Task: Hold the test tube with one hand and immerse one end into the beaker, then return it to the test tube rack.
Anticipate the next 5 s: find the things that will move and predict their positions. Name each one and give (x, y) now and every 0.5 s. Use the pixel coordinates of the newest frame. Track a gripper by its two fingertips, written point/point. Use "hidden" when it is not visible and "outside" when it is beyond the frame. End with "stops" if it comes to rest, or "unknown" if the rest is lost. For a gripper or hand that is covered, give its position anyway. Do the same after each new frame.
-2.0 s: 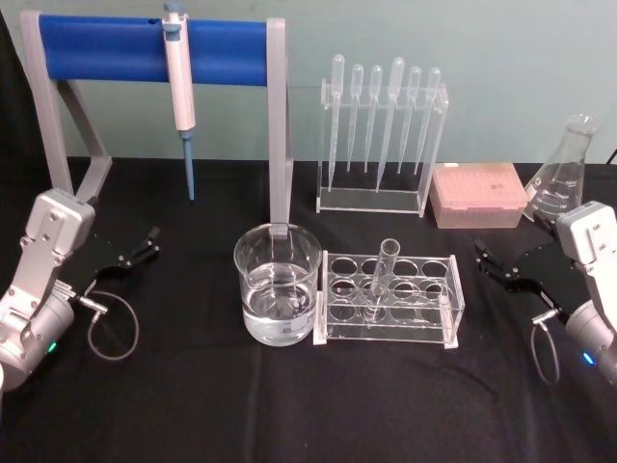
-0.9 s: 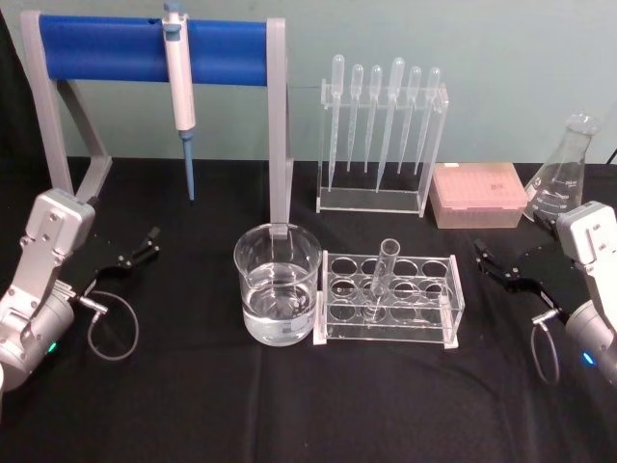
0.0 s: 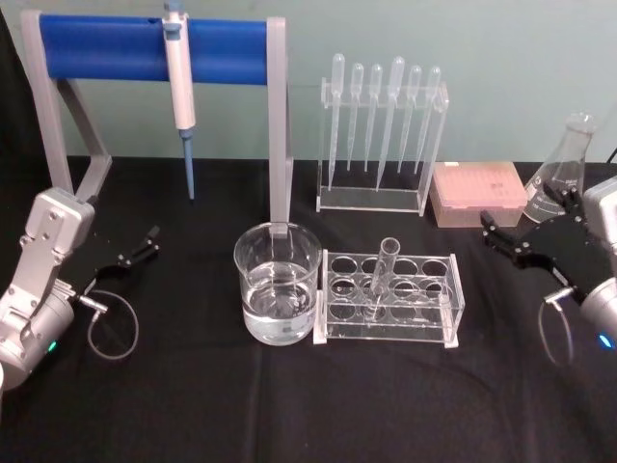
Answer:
glass test tube: (380, 283) (380, 283) (380, 283) (380, 283) (380, 282) (381, 282) (381, 281) (383, 275) (388, 246) (394, 218) (397, 200)
robot's right gripper: (486, 221)/(545, 190) (478, 243)/(535, 202) (432, 305)/(480, 255) (366, 294)/(414, 247) (351, 283)/(400, 240) (352, 281)/(398, 241) (363, 270)/(387, 249) (371, 265)/(383, 255) (373, 245)/(384, 234) (377, 197)/(388, 185) (384, 174)/(395, 163)

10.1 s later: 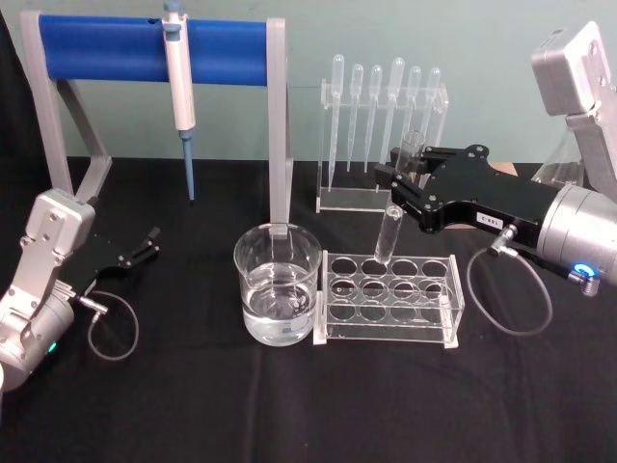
glass test tube: (397, 200) (397, 200) (397, 200) (397, 199) (381, 187) (335, 174) (292, 191) (290, 233) (289, 257) (288, 263) (288, 265)
robot's right gripper: (383, 176)/(394, 165) (383, 176)/(394, 165) (383, 176)/(394, 165) (383, 176)/(394, 165) (378, 161)/(390, 149) (305, 141)/(316, 128) (272, 169)/(282, 156) (273, 215)/(283, 204) (272, 239)/(282, 228) (272, 250)/(282, 239) (272, 249)/(282, 238)

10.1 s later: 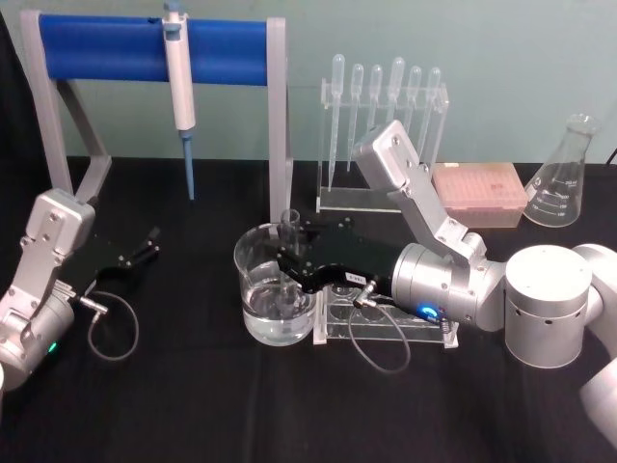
glass test tube: (288, 266) (288, 266) (288, 266) (288, 266) (288, 266) (288, 250) (287, 229) (290, 196) (343, 190) (392, 193) (404, 220)
robot's right gripper: (272, 249)/(282, 238) (272, 249)/(282, 238) (272, 249)/(282, 238) (272, 249)/(282, 238) (272, 249)/(282, 238) (272, 249)/(282, 238) (271, 225)/(282, 214) (272, 173)/(283, 161) (313, 135)/(325, 123) (385, 170)/(398, 159) (391, 196)/(403, 186)

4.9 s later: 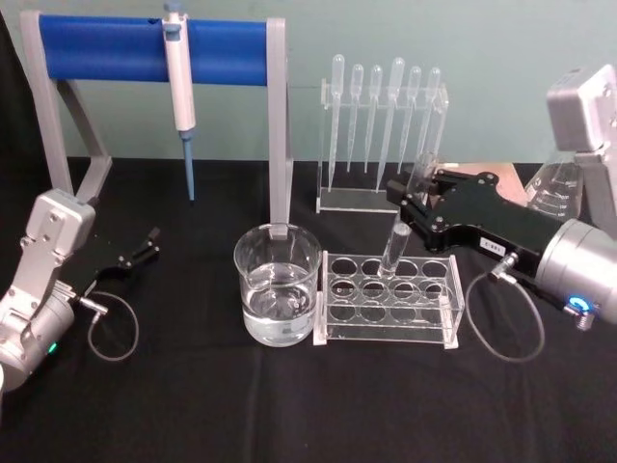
glass test tube: (406, 217) (396, 230) (391, 238) (387, 253) (384, 264) (382, 269) (379, 274) (382, 280) stops
robot's right gripper: (393, 194)/(405, 183) (385, 205)/(396, 196) (379, 214)/(391, 205) (373, 234)/(385, 225) (368, 249)/(379, 239) (366, 254)/(377, 244) (366, 254)/(378, 245) (358, 259)/(382, 238) (349, 252)/(395, 214) (414, 168)/(474, 144) (520, 186)/(589, 182)

